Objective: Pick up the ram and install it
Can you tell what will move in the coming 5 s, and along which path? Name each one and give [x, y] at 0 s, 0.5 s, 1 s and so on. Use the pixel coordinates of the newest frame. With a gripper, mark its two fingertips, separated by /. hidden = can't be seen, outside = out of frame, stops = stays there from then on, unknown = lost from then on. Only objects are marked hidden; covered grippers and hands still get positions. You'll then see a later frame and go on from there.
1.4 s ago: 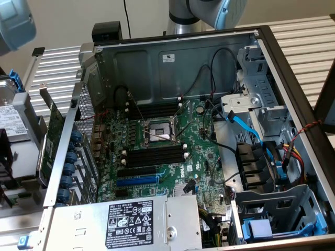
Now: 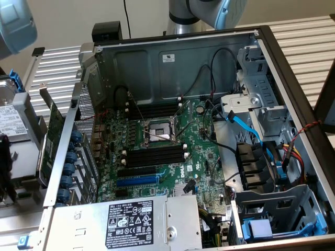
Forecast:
green RAM stick: [2, 196] [2, 192] [2, 189] [2, 186] [1, 178] [1, 169] [1, 160] [1, 149] [1, 138] [1, 125] [2, 113]
black two-finger gripper: [2, 192]/[0, 188] outside outside outside outside outside outside outside outside [1, 119]/[0, 116] [4, 112]/[4, 109]

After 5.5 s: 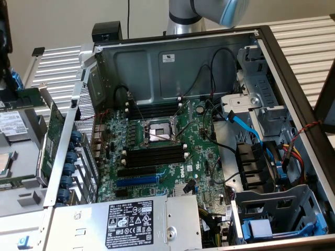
green RAM stick: [3, 101] [13, 99] [23, 97] [34, 95] [49, 92] [63, 90] [78, 88] [91, 85] [104, 82] [115, 78] [126, 74]
black two-finger gripper: [9, 101]/[10, 98] [21, 98]/[22, 95] [33, 96]/[34, 93] [46, 93]/[47, 90] [61, 91]/[62, 88] [76, 89]/[77, 86] [91, 86]/[92, 83] [104, 83]/[105, 80] [117, 80]/[117, 77] [128, 76]/[128, 73] [140, 72]/[140, 69]

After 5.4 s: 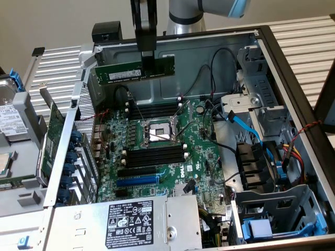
green RAM stick: [135, 71] [141, 68] [144, 68] [145, 70] [146, 72] [146, 75] [147, 77] [148, 80] [148, 85] [149, 89] [149, 94]
black two-finger gripper: [149, 69]/[149, 66] [154, 67]/[154, 63] [158, 66]/[158, 63] [158, 68]/[158, 65] [158, 71]/[158, 68] [159, 73]/[159, 70] [159, 76]/[159, 73] [160, 79]/[160, 76] [160, 84]/[160, 81] [161, 88]/[161, 85] [161, 93]/[161, 90]

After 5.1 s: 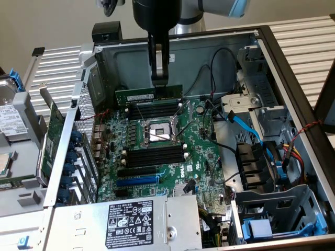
green RAM stick: [149, 95] [150, 100] [150, 104] [150, 107] [151, 111] [151, 115] [152, 119] [152, 123] [153, 127] [153, 131] [153, 134]
black two-finger gripper: [161, 94]/[161, 91] [162, 99]/[162, 96] [162, 103]/[162, 99] [162, 106]/[162, 103] [162, 110]/[162, 107] [163, 114]/[163, 111] [163, 118]/[163, 116] [163, 123]/[163, 120] [164, 127]/[164, 124] [164, 131]/[164, 128] [164, 133]/[164, 131]

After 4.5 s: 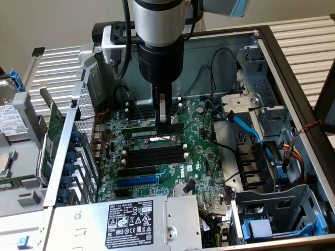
green RAM stick: [153, 131] [153, 134] [153, 137] [153, 138] [153, 139] [153, 139] [153, 140] [153, 141] stops
black two-finger gripper: [164, 131]/[164, 128] [164, 133]/[164, 131] [164, 136]/[164, 133] [164, 137]/[164, 135] [164, 138]/[164, 135] [164, 138]/[164, 135] [164, 139]/[164, 136] [164, 140]/[164, 138] stops

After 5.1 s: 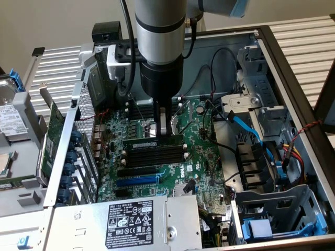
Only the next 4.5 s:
black two-finger gripper: [164, 142]/[164, 140] [164, 143]/[164, 141] [164, 145]/[164, 142] [164, 146]/[164, 143] [164, 146]/[164, 144] stops

